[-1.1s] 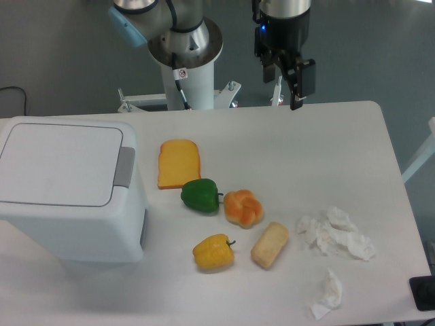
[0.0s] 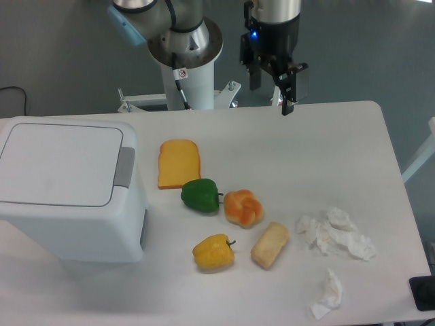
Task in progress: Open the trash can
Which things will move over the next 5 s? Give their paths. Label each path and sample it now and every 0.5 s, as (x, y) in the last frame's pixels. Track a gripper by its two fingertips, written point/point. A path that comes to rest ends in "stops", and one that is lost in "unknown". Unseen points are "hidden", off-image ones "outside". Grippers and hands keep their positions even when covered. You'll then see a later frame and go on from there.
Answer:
gripper: (288, 115)/(260, 92) (274, 128)/(235, 109) (267, 139)/(220, 126) (246, 159)/(196, 149) (223, 174)/(172, 164) (209, 180)/(158, 170) (188, 185)/(139, 174) (180, 186)/(132, 174) stops

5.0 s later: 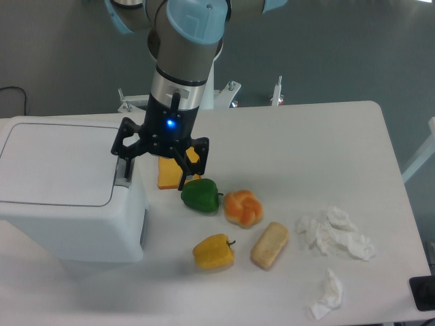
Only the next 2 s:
white trash can lid: (60, 164) (33, 149) (11, 138) (9, 142) (7, 146)
gripper: (180, 187)/(132, 175) (180, 187)/(133, 175) (180, 187)/(133, 175) (184, 184)/(135, 172) (210, 182)/(158, 171)

